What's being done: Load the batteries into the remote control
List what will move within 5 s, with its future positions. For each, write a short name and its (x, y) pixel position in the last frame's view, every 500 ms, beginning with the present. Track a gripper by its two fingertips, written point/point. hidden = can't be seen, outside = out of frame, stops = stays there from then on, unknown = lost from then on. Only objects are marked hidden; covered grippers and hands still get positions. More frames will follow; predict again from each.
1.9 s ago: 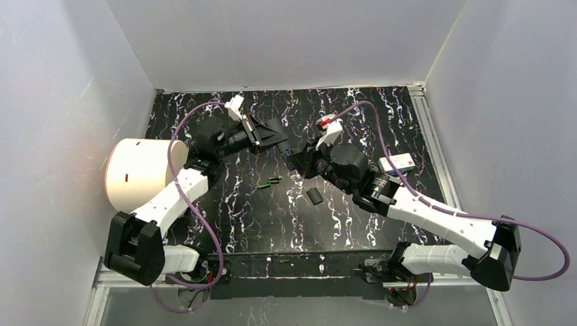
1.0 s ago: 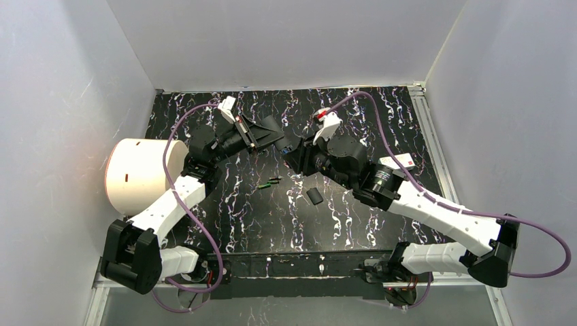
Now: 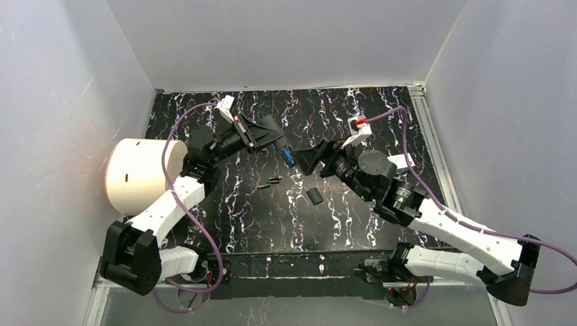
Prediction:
black remote control: (279, 141) (283, 141) (284, 143) (283, 142) (282, 142) (283, 142) (267, 147) (236, 165) (238, 177) (241, 179) (244, 179)
blue battery: (288, 157) (288, 159) (288, 162) (288, 162) (286, 161) (287, 160) (273, 163) (243, 179) (241, 193) (243, 195) (247, 195)
robot's left gripper: (282, 133)/(283, 132) (287, 132)/(287, 132) (288, 135)/(288, 135) (288, 134)/(288, 134) (287, 133)/(287, 133) (288, 134)/(288, 134) (275, 138)/(276, 138) (238, 155)/(239, 155) (241, 169)/(243, 169) (246, 173)/(247, 174) (249, 171)/(251, 172)
robot's right gripper: (292, 151)/(311, 149) (289, 140)/(298, 140) (285, 151)/(289, 150) (285, 158)/(287, 157) (283, 157)/(285, 156) (279, 162)/(285, 159) (287, 156)/(299, 152) (281, 165)/(296, 166) (250, 182)/(263, 177) (252, 181)/(257, 179) (260, 182)/(263, 181)

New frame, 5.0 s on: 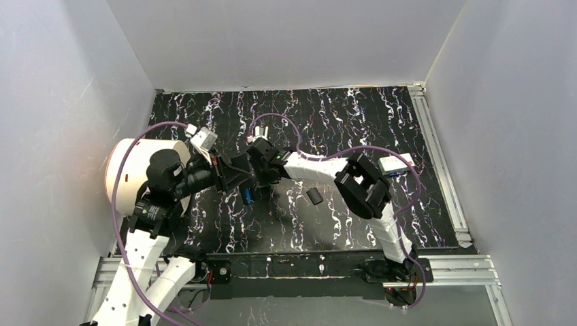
black remote control: (244, 179) (245, 180) (240, 176) (230, 169) (228, 169) (227, 170) (229, 171) (257, 166) (277, 160) stops
blue battery: (247, 195) (249, 196) (244, 191) (236, 184) (234, 186) (234, 186) (235, 186) (263, 182) (283, 173) stops
robot's left gripper: (250, 171)/(251, 172) (250, 172)/(252, 173) (244, 167)/(246, 168) (234, 160)/(236, 160) (232, 162)/(234, 162) (232, 161)/(234, 162) (232, 162)/(234, 163) (261, 160)/(262, 159) (282, 153)/(283, 152) stops
robot's right gripper: (260, 183)/(263, 181) (264, 189)/(267, 188) (260, 187)/(269, 181) (259, 189)/(265, 179) (262, 189)/(265, 180) (263, 189)/(264, 186) (270, 186)/(271, 185) (292, 153)/(294, 152) (296, 166)/(297, 166) (293, 170)/(295, 170) (289, 173)/(291, 172)

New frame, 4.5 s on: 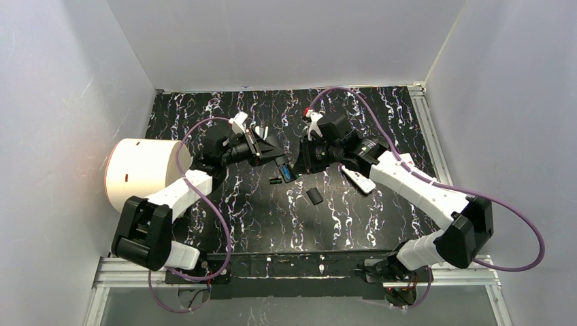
blue battery: (286, 173) (285, 174) (285, 174) (285, 175) (286, 175) (286, 175) (286, 175) (285, 175) (283, 175) (285, 173) (287, 160)
green battery: hidden hidden hidden (289, 174) (290, 173) (290, 173) (290, 174) (290, 175) (288, 173) (289, 171) (290, 160)
robot's right gripper: (293, 171)/(294, 170) (289, 173)/(291, 172) (288, 174)/(291, 173) (286, 173)/(292, 171) (284, 165)/(291, 163) (287, 168)/(289, 167) (287, 170)/(289, 169) (287, 171)/(288, 170) (284, 166)/(285, 166) (280, 161)/(285, 161) (285, 152)/(300, 157)

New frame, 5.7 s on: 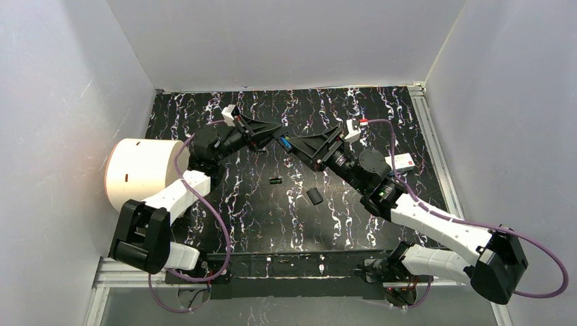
black remote control: (279, 139) (279, 139) (278, 139) (276, 139) (275, 139) (274, 143) (260, 159) (252, 171) (254, 172) (257, 174) (263, 175)
blue battery: (285, 144) (284, 144) (283, 145) (282, 146) (283, 152) (282, 158) (270, 175) (262, 186) (264, 187) (266, 189) (271, 191)
green battery: (288, 142) (287, 143) (286, 143) (286, 145) (287, 151) (286, 156) (273, 173) (266, 185) (268, 186) (269, 187) (274, 189)
robot's left gripper: (281, 127)/(281, 125) (280, 127)/(280, 125) (280, 128)/(280, 126) (278, 126)/(277, 125) (277, 130)/(276, 129) (277, 134)/(277, 133) (257, 161)/(258, 160) (257, 166)/(257, 166) (259, 168)/(260, 167) (261, 169)/(261, 168) (263, 170)/(264, 170)
robot's right gripper: (289, 139)/(292, 148) (288, 140)/(289, 145) (287, 141)/(288, 145) (284, 141)/(285, 144) (289, 140)/(294, 148) (286, 148)/(295, 154) (309, 173)/(330, 172) (308, 199)/(326, 191) (309, 202)/(320, 197) stops

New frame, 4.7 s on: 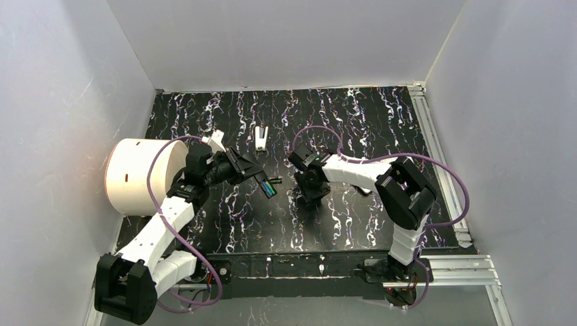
black remote control: (257, 174) (269, 176) (278, 175) (284, 178) stops
blue battery: (266, 189) (275, 192) (284, 189) hidden hidden hidden hidden hidden hidden hidden hidden
green battery: (270, 187) (279, 191) (287, 188) hidden hidden hidden hidden hidden hidden hidden hidden
black battery cover: (315, 195) (311, 188) (305, 184) (290, 189) (291, 190) (291, 191) (291, 191) (291, 191) (289, 193) stops
robot's left gripper: (261, 169)/(262, 168) (271, 172)/(272, 171) (282, 170)/(283, 169) (290, 169)/(291, 169) (290, 168)/(291, 168) (289, 168)/(290, 168) (289, 169)/(290, 168) (289, 169)/(290, 168) (288, 171)/(289, 170) (287, 174)/(287, 174) (289, 179)/(290, 178)
robot's right gripper: (309, 202)/(318, 198) (311, 193)/(321, 190) (303, 188)/(313, 186) (291, 194)/(299, 190) (292, 196)/(300, 192) (290, 197)/(298, 193) (289, 197)/(297, 193) (288, 195)/(297, 191) (287, 196)/(296, 192) (286, 199)/(295, 195) (288, 202)/(297, 199)

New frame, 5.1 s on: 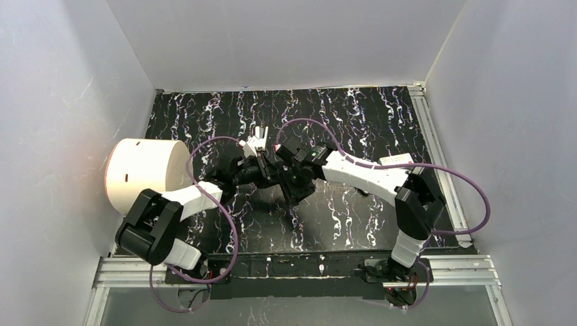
black remote control: (283, 182) (289, 185) (291, 184) (294, 183) (295, 180) (296, 171) (290, 156) (283, 139) (280, 132) (278, 145) (283, 148)
black battery cover: (290, 196) (297, 199) (299, 198) (302, 197) (303, 194) (304, 183) (299, 169) (292, 152) (289, 146) (288, 160) (290, 166)
robot's left gripper: (289, 179)/(290, 178) (296, 182)/(297, 181) (298, 181)/(299, 180) (301, 180)/(302, 179) (302, 182)/(302, 180) (300, 171)/(301, 170) (287, 138)/(287, 136) (284, 126)/(284, 125) (282, 126)/(282, 124) (282, 140)/(282, 138) (287, 140)/(287, 139)
robot's right gripper: (288, 203)/(297, 200) (294, 205)/(303, 202) (297, 204)/(307, 200) (298, 201)/(310, 196) (292, 196)/(312, 189) (291, 178)/(314, 178) (302, 143)/(318, 154) (293, 139)/(297, 147) (289, 142)/(290, 145) (278, 142)/(278, 144) (280, 155)/(284, 157)

